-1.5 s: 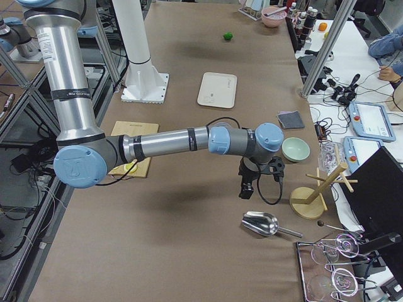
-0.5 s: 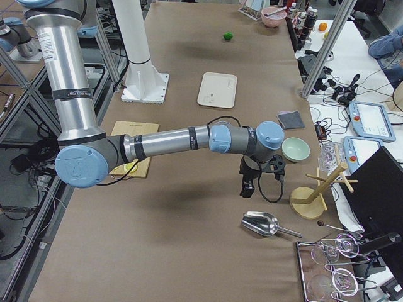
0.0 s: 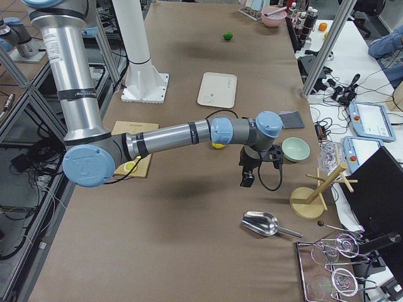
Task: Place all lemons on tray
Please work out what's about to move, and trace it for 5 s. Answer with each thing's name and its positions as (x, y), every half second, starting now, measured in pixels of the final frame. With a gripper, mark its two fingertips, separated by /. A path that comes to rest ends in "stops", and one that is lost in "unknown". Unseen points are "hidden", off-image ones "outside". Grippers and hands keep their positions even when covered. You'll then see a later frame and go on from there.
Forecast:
green lime: (228, 36) (228, 36) (228, 36) (228, 36) (228, 36) (228, 35) (229, 32) (229, 32) (226, 42) (225, 58) (224, 69)
robot's left gripper: outside/(225, 0) outside/(226, 5) (227, 17)/(227, 23) (227, 27)/(226, 33) (226, 32)/(225, 37) (226, 34)/(225, 39) (226, 35)/(225, 38) (228, 31)/(228, 33) (224, 44)/(223, 45) (224, 62)/(222, 63) (220, 73)/(219, 75)
robot's right gripper: (241, 166)/(242, 186) (243, 155)/(243, 172) (242, 143)/(242, 159) (238, 130)/(239, 144) (230, 125)/(233, 138) (226, 129)/(230, 143) (221, 131)/(225, 144) (219, 134)/(224, 147) (218, 135)/(222, 148) (218, 137)/(223, 148) (224, 131)/(228, 140)

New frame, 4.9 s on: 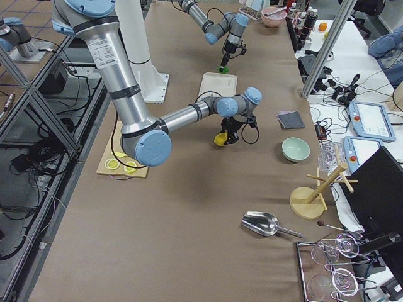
yellow lemon: (221, 139) (225, 125) (229, 111) (230, 99) (220, 94) (217, 94) (217, 96) stops
green lime: (224, 69) hidden hidden hidden hidden hidden hidden hidden hidden (219, 82) (219, 82)
robot's left gripper: (221, 72)/(219, 73) (219, 74)/(218, 76) (220, 72)/(218, 75) (231, 59)/(231, 63) (242, 37)/(241, 40) (243, 14)/(241, 19) outside/(231, 3) outside outside/(225, 0) outside outside
robot's right gripper: (222, 134)/(226, 143) (230, 119)/(235, 128) (233, 105)/(239, 114) (226, 93)/(233, 101) (216, 87)/(224, 93) (213, 94)/(221, 100) (215, 93)/(225, 102) (229, 92)/(239, 103) (244, 107)/(253, 120) (245, 130)/(253, 145) (237, 157)/(242, 175)

